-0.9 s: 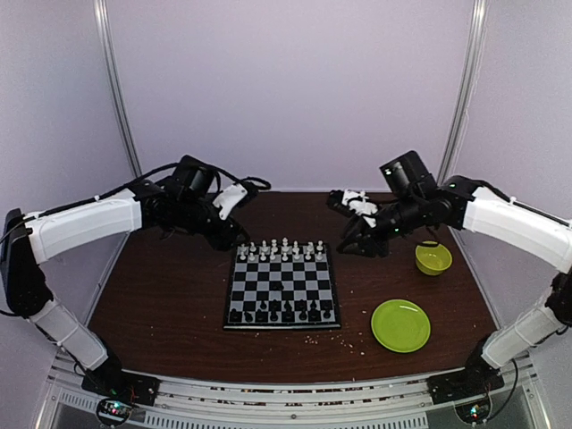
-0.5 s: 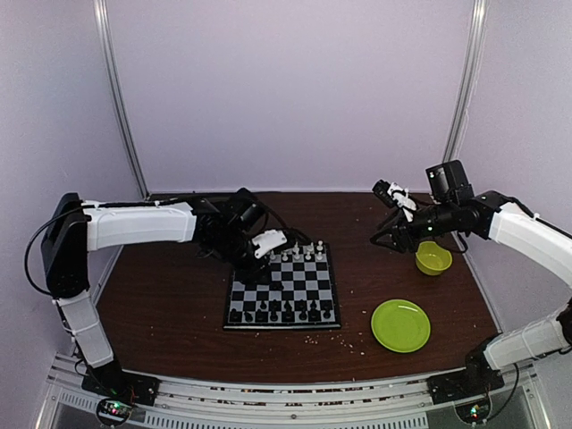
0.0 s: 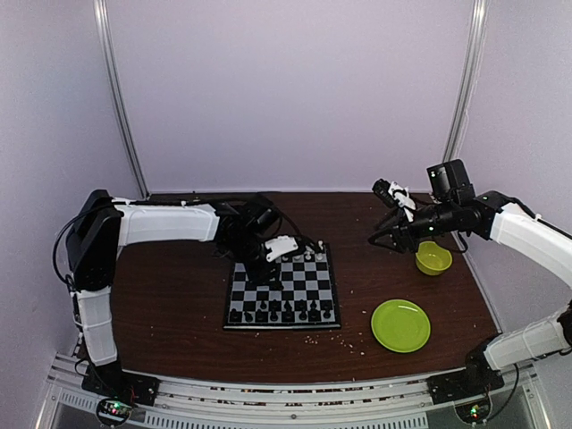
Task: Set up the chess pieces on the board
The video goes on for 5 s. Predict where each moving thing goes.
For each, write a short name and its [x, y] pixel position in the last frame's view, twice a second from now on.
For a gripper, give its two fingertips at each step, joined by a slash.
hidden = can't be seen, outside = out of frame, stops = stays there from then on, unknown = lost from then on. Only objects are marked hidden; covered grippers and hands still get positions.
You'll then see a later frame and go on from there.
black pawn: [273, 285] [273, 285] [273, 285] hidden [248, 304] stops
left gripper: [270, 287]/[280, 282] [271, 287]/[278, 283] [269, 287]/[275, 284] [241, 299]/[247, 295] [245, 304]/[251, 300] [253, 296]/[260, 290] [261, 288]/[270, 281] [269, 281]/[280, 272] [275, 279]/[285, 269] [279, 274]/[290, 265] [282, 280]/[291, 272]
right gripper: [368, 240]/[374, 228] [367, 245]/[372, 233] [366, 249]/[371, 236] [366, 251]/[370, 239] stops

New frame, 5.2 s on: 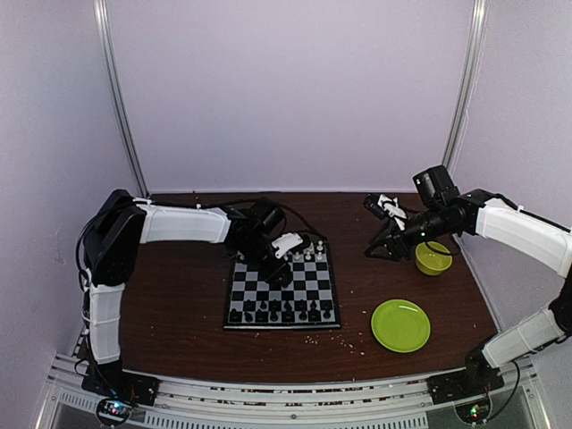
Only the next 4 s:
black pawn: [284, 282] [282, 282] hidden [236, 304] stops
left gripper: [282, 285]/[290, 279] [278, 282]/[284, 278] [243, 298]/[248, 295] [233, 305]/[239, 301] [232, 306]/[239, 302] [232, 304]/[241, 299] [232, 300]/[243, 294] [215, 215]/[229, 204] [180, 223]/[188, 203]
right gripper: [364, 255]/[369, 242] [364, 256]/[368, 243] [363, 256]/[367, 244] [363, 257]/[367, 245] [363, 257]/[367, 245] [363, 257]/[367, 245] [364, 257]/[367, 245] [377, 216]/[389, 201] [423, 212]/[413, 187]

